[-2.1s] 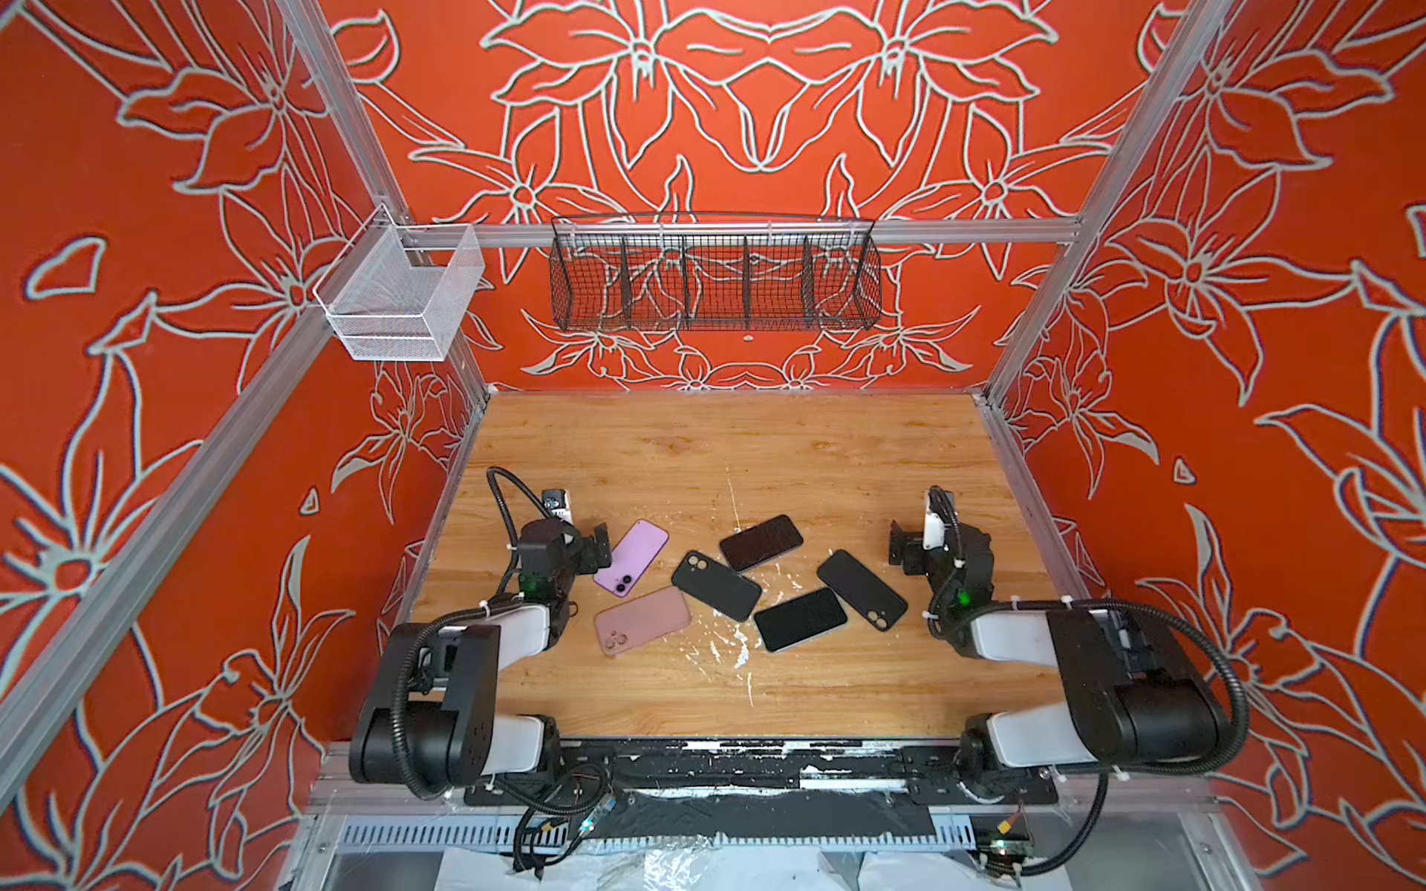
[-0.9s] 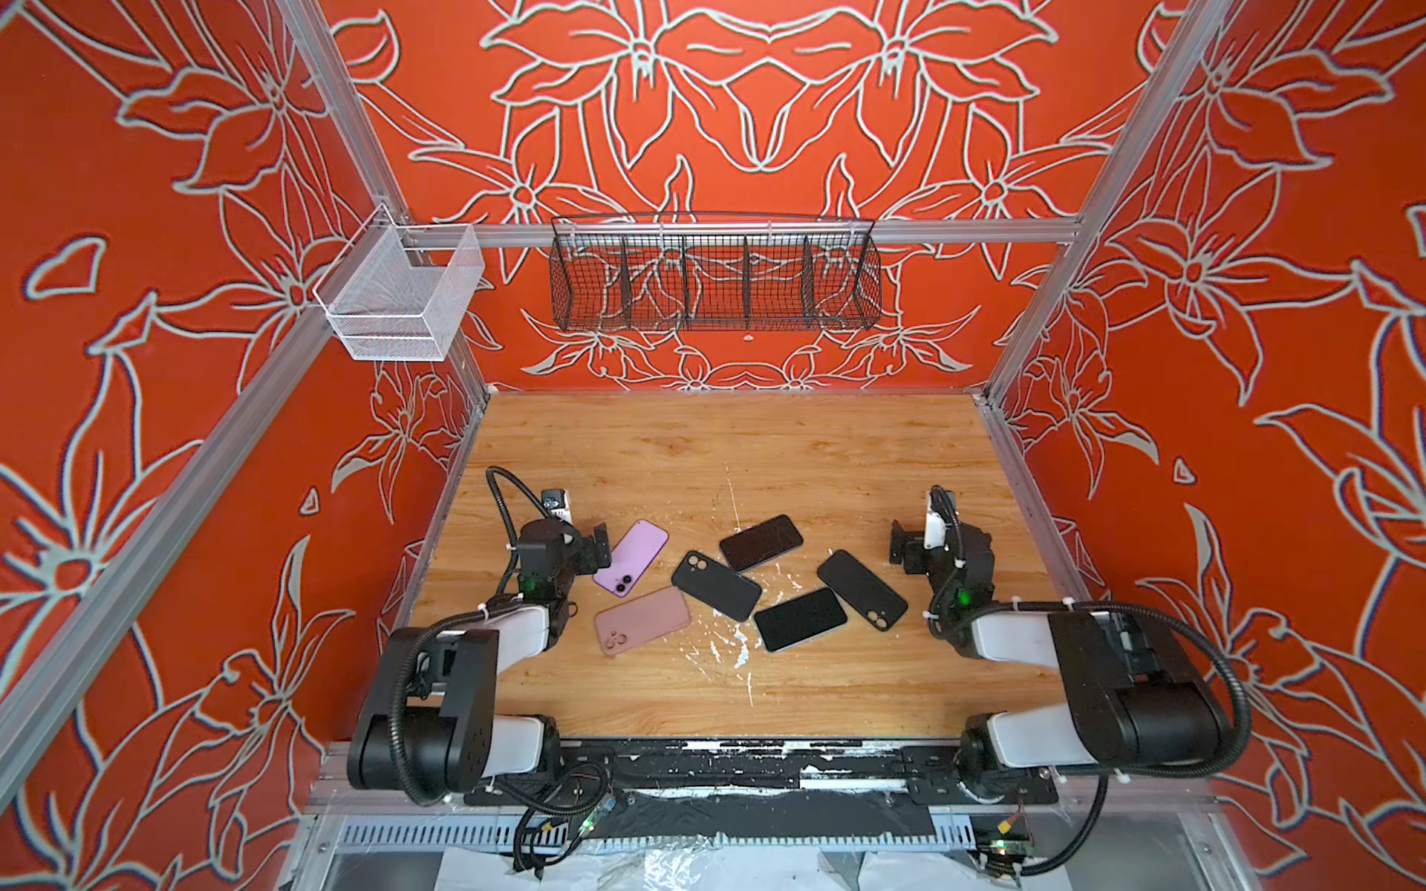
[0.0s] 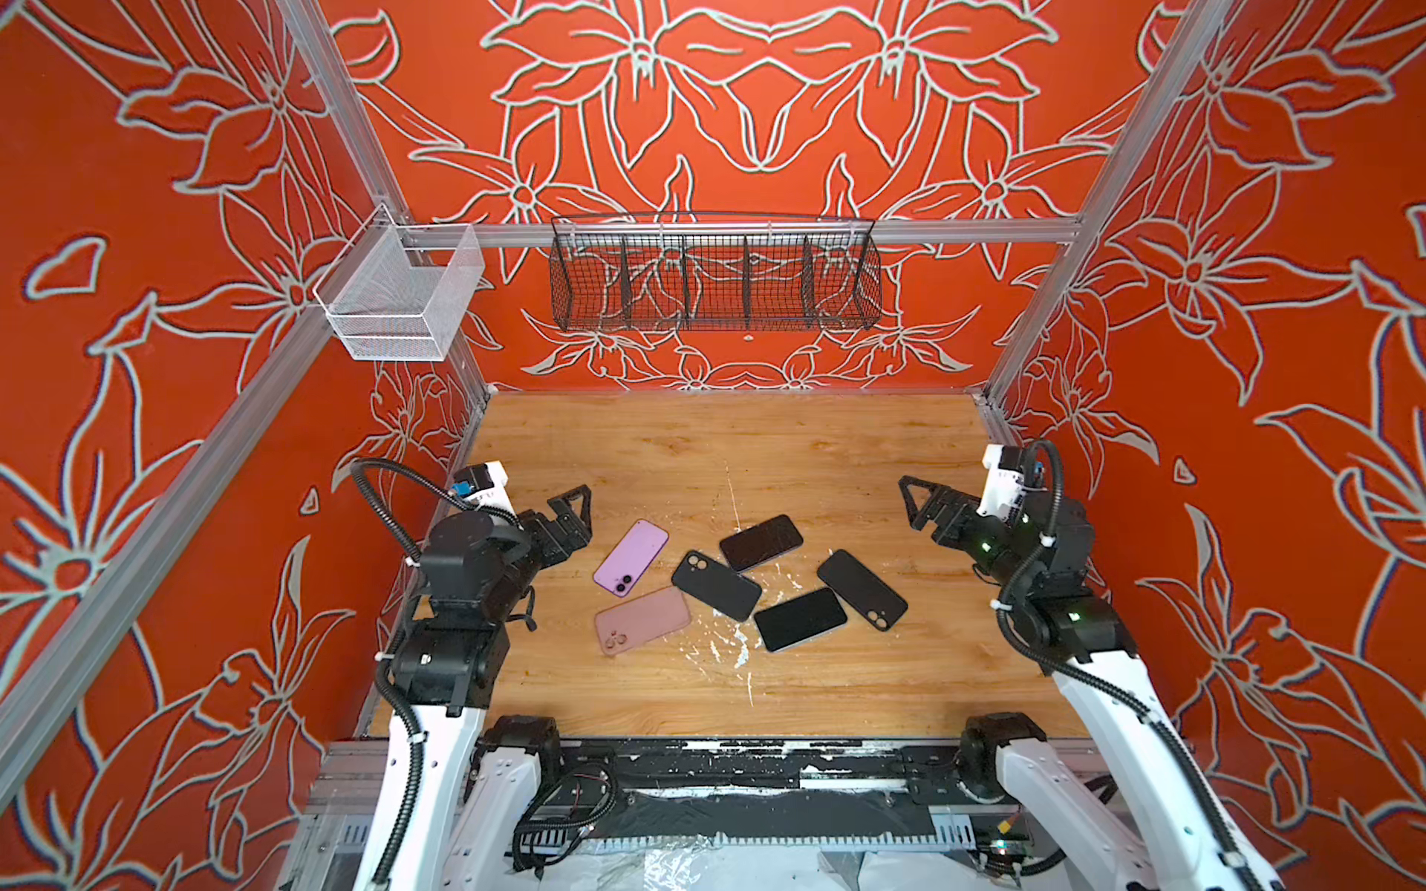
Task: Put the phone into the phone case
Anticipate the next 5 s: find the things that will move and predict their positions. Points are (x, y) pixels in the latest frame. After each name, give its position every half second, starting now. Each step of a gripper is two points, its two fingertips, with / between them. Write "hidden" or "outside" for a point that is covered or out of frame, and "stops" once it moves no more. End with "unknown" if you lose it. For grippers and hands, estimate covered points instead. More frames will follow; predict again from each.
robot's left gripper: (538, 511)/(587, 490) (630, 544)/(679, 532) (683, 545)/(724, 525) (705, 545)/(740, 515) (716, 547)/(752, 514) (709, 548)/(745, 516) (713, 544)/(749, 513) (725, 543)/(758, 510) (733, 532)/(764, 498) stops
robot's right gripper: (903, 480)/(945, 493) (851, 531)/(899, 540) (831, 527)/(882, 534) (811, 530)/(859, 538) (799, 522)/(844, 533) (789, 525)/(832, 536) (783, 523)/(825, 535) (777, 529)/(817, 539) (785, 524)/(826, 535) (780, 519)/(816, 529) (773, 516)/(805, 527)

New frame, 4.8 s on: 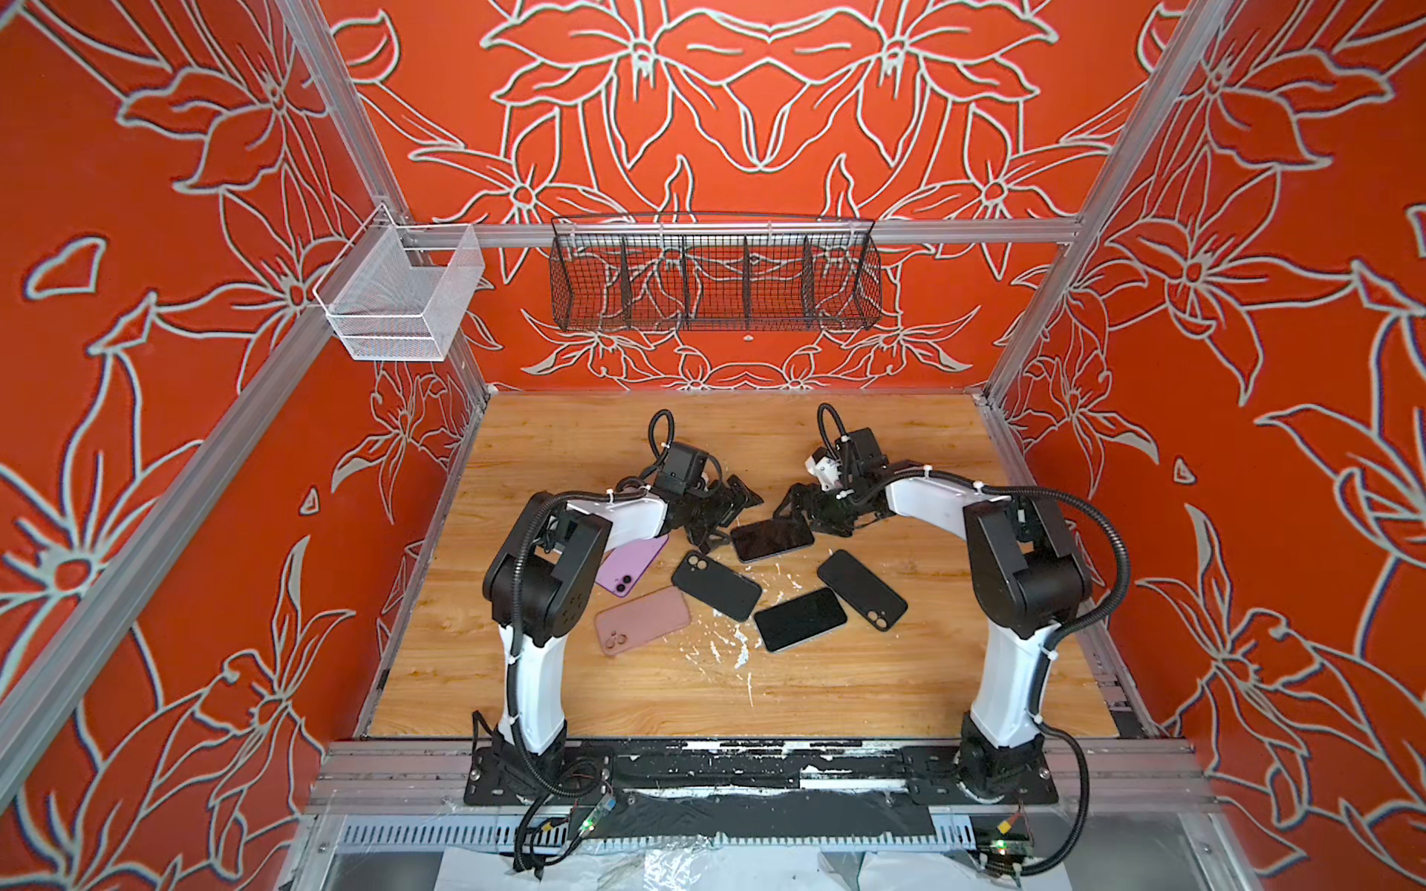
dark glossy phone: (773, 537) (766, 532) (766, 528) (766, 527) (767, 525) (771, 512) (785, 467) (798, 474) (806, 463) (814, 452) (819, 452)
robot's left gripper: (732, 537)/(761, 502) (737, 534)/(761, 498) (745, 522)/(761, 499) (750, 518)/(757, 510) (750, 520)/(753, 516) (755, 506)/(758, 502) (769, 453)/(773, 449) (778, 458)/(781, 453) (785, 442)/(787, 437) stops
robot's right gripper: (774, 517)/(808, 527) (770, 515)/(801, 527) (768, 514)/(797, 527) (769, 515)/(796, 527) (769, 515)/(797, 527) (806, 489)/(837, 506) (834, 472)/(859, 489) (832, 478)/(847, 493) (829, 471)/(835, 486) (833, 459)/(833, 466) (835, 445)/(833, 450)

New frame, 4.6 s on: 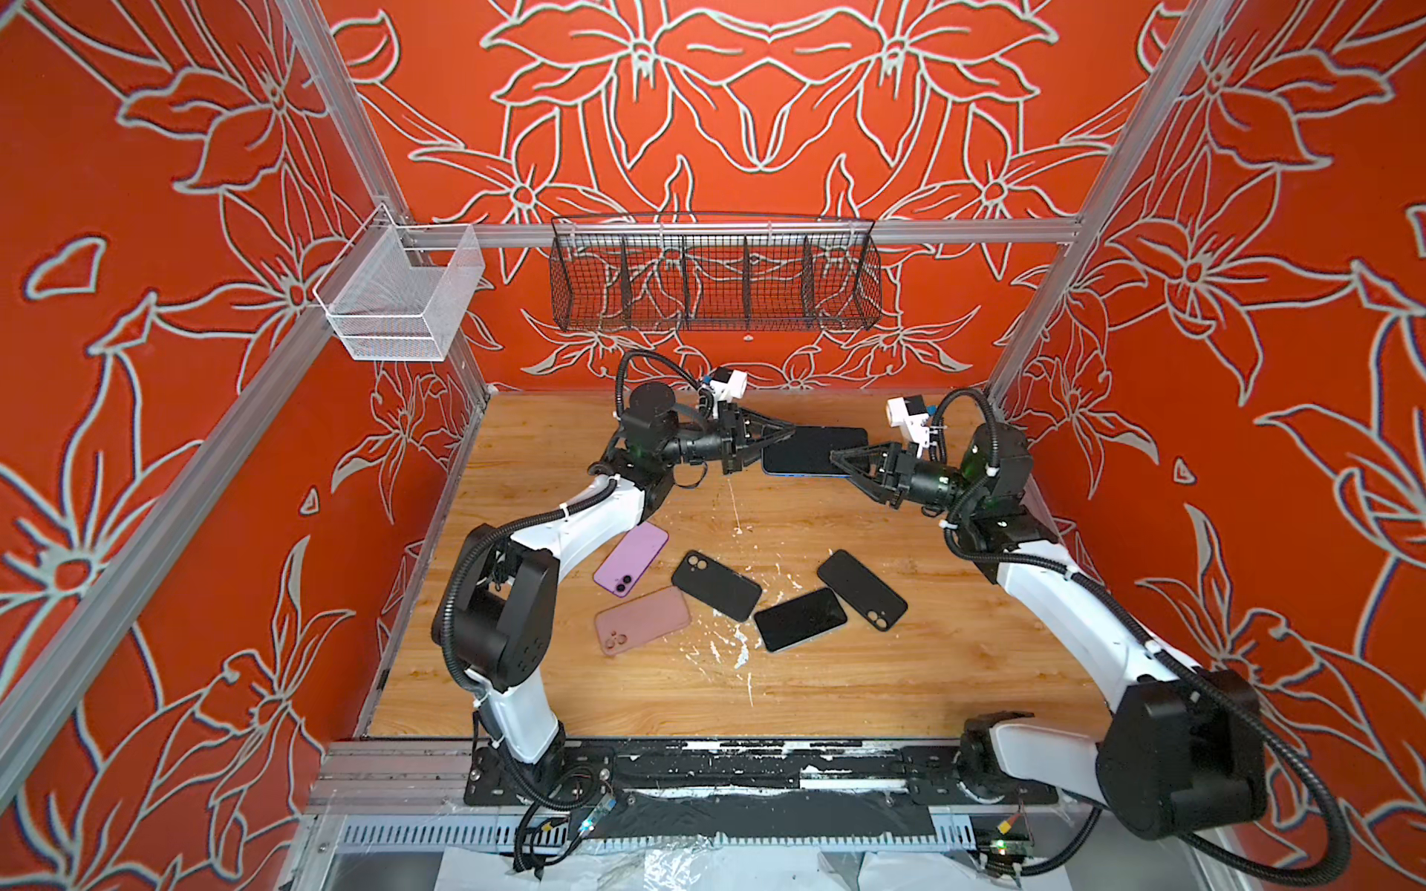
dark glossy phone: (816, 450) (820, 452) (824, 454) (879, 472) (943, 523) (967, 560) (967, 575) stops
black phone case: (862, 588) (862, 588) (862, 588) (862, 588) (862, 588) (862, 588) (862, 588) (861, 587) (858, 586) (807, 540) (773, 511)
robot's left gripper: (791, 437)/(792, 431) (797, 438)/(798, 432) (798, 444)/(801, 424) (769, 452)/(787, 431) (788, 505)/(828, 516) (799, 537)/(828, 548) (811, 547)/(837, 557) (814, 552)/(835, 561) (823, 554)/(828, 556) (799, 540)/(801, 540) (740, 513)/(742, 512)
robot's right gripper: (833, 457)/(833, 463) (835, 445)/(833, 449) (834, 450)/(834, 451) (889, 459)/(890, 461) (951, 528)/(954, 530) (976, 567)/(979, 569) (973, 577)/(976, 579) (969, 580)/(972, 582) (969, 580)/(972, 583) (966, 580)/(970, 583) (959, 572)/(962, 575)

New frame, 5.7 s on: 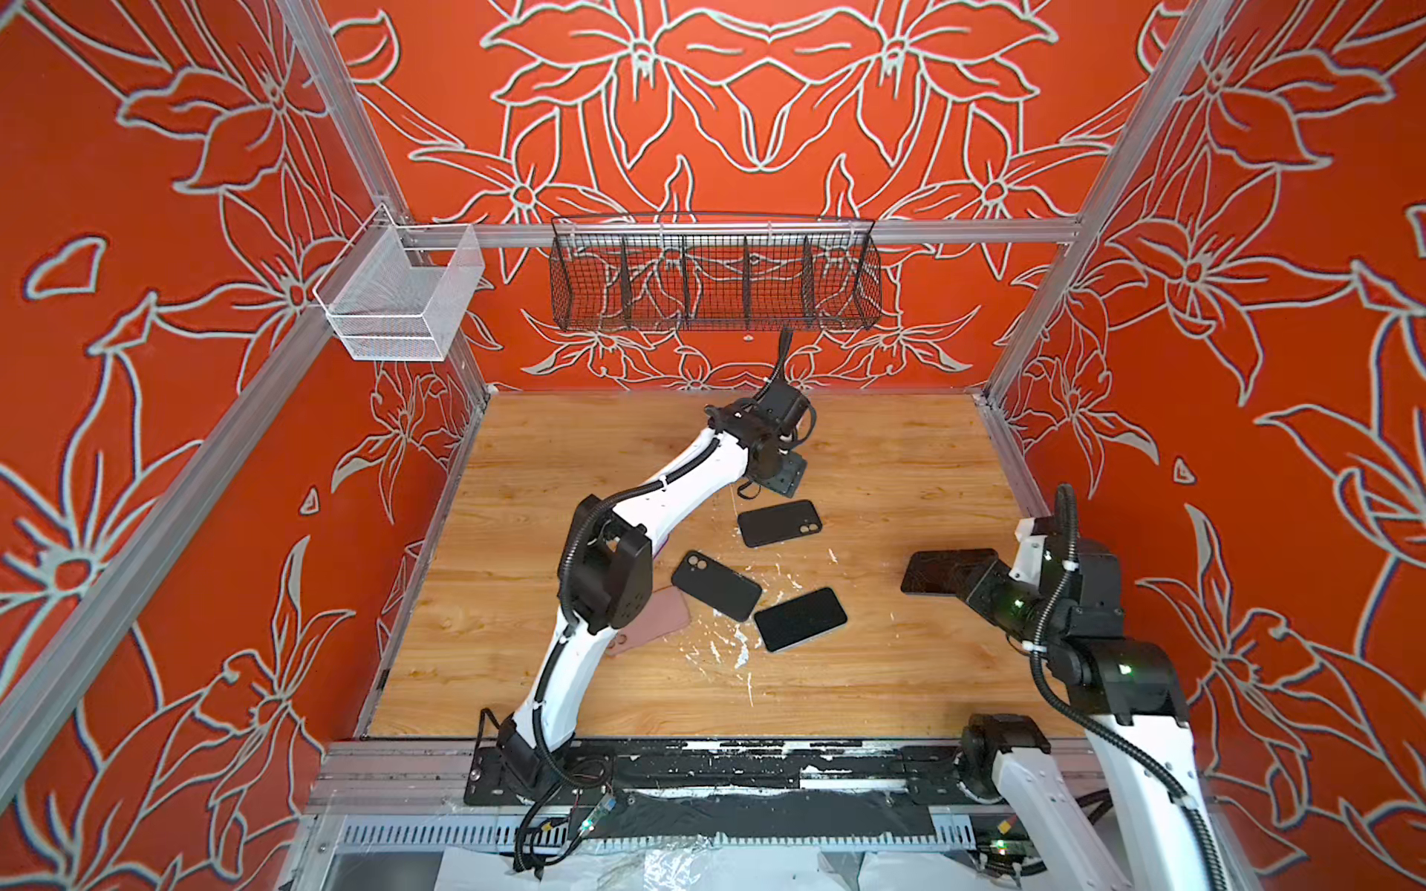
dark glossy phone: (951, 572) (949, 571) (947, 570) (945, 568) (945, 571) (945, 572) (929, 570) (910, 571) (900, 573) (900, 557) (856, 544)
robot's left gripper: (755, 464)/(791, 479) (752, 491)/(781, 514) (764, 499)/(779, 512) (770, 506)/(771, 507) (736, 509)/(738, 509) (742, 537)/(749, 532) (722, 494)/(762, 501) (721, 488)/(743, 500) (732, 493)/(737, 496) (725, 508)/(727, 509) (716, 540)/(718, 540)
robot's right gripper: (956, 570)/(959, 572) (953, 568)/(955, 571) (951, 568)/(954, 571) (950, 566)/(953, 568) (949, 568)/(952, 571) (950, 570)/(953, 573) (941, 570)/(944, 572) (914, 571)/(916, 573) (911, 572)/(913, 574) (908, 554)/(910, 556) (866, 538)/(869, 540)

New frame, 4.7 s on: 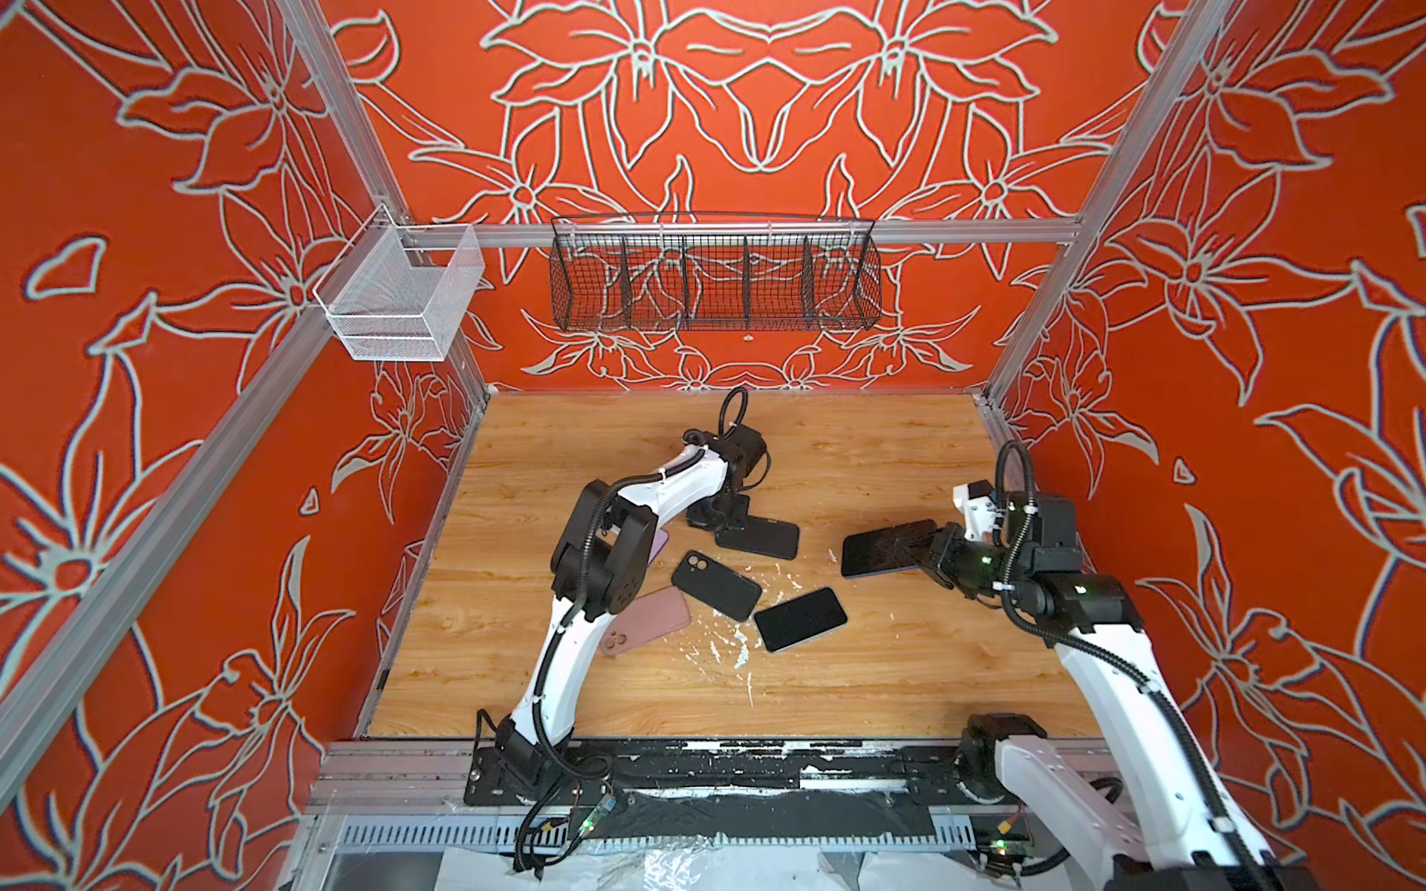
dark glossy phone: (891, 548) (833, 541) (787, 530) (755, 526) (755, 524) (755, 523) (755, 523) (756, 522) (757, 527) stops
robot's left gripper: (717, 529)/(718, 529) (705, 543)/(732, 540) (680, 527)/(726, 507) (704, 540)/(741, 512) (709, 539)/(744, 510) (714, 539)/(747, 510) stops
robot's right gripper: (898, 545)/(901, 547) (840, 537)/(843, 539) (788, 526)/(791, 528) (758, 519)/(761, 520) (757, 518)/(760, 520) (755, 520)/(757, 522) (756, 521)/(759, 522) (759, 521)/(764, 524) (763, 529)/(775, 535) (769, 538)/(792, 545) (774, 533)/(804, 538)

